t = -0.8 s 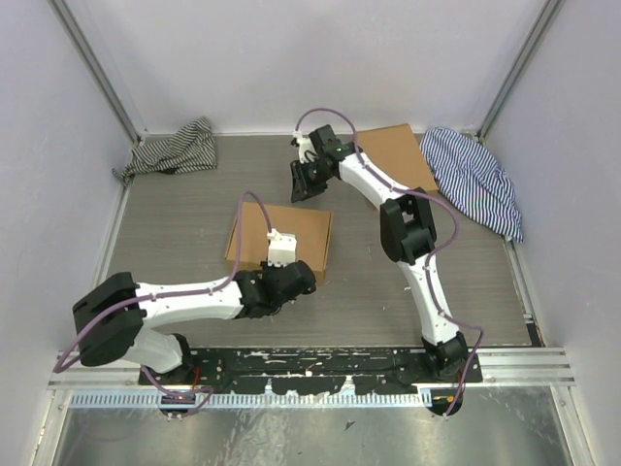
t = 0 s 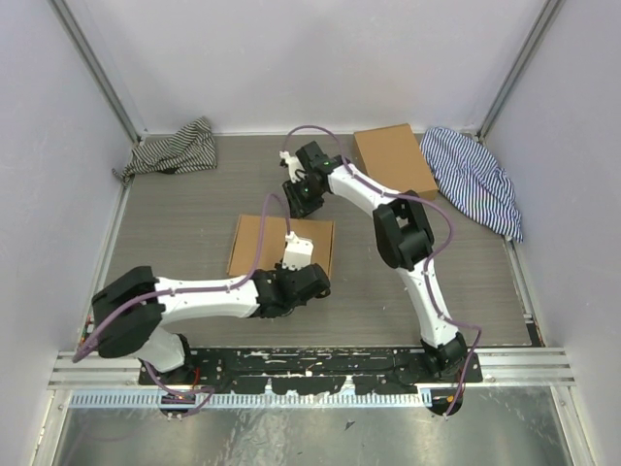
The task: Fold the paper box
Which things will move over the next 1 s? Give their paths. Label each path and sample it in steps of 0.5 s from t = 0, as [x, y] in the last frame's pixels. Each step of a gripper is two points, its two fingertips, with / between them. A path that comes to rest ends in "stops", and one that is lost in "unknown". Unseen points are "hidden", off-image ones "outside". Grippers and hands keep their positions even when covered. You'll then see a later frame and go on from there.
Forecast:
robot's left gripper: [292, 285]/[298, 286] [272, 270]/[295, 274] [167, 246]/[202, 234]
robot's right gripper: [292, 221]/[300, 217] [301, 192]/[329, 184] [346, 210]/[379, 207]

